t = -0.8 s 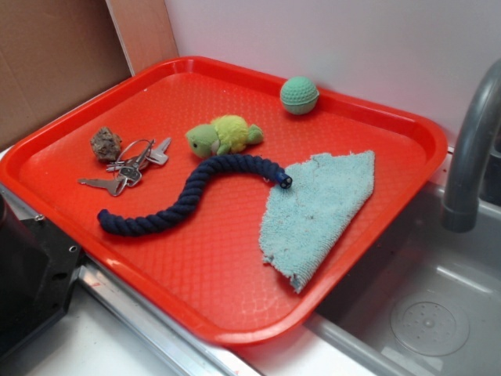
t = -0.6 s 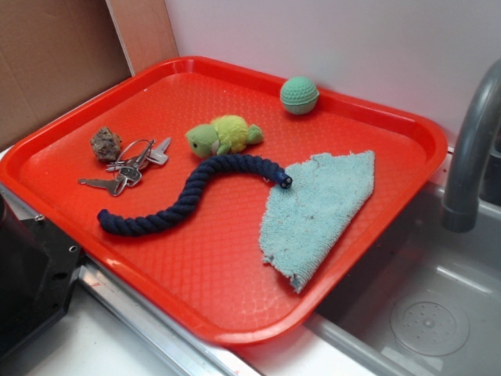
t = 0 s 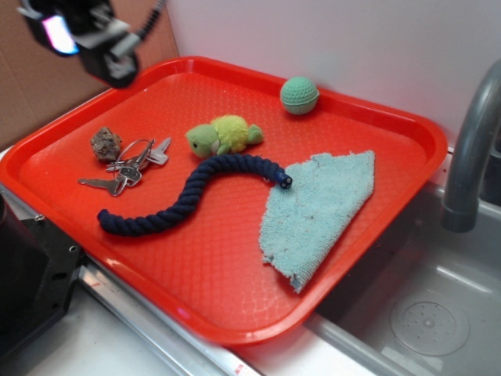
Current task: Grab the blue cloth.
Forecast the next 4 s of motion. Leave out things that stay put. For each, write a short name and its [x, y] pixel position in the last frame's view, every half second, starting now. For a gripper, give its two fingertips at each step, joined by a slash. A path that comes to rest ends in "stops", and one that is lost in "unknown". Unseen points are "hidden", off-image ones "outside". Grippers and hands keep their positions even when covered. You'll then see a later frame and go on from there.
light blue cloth: [315, 211] [315, 211] [315, 211] [317, 211] [323, 208] [331, 204] [336, 202] [292, 183] [219, 150]
robot's right gripper: [92, 41]/[134, 62] [240, 125]/[262, 179] [306, 203]/[294, 261] [308, 197]/[283, 257] [312, 231]/[286, 291] [332, 211]/[314, 265] [326, 208]/[320, 236] [321, 216]/[318, 231] [211, 125]/[216, 136]

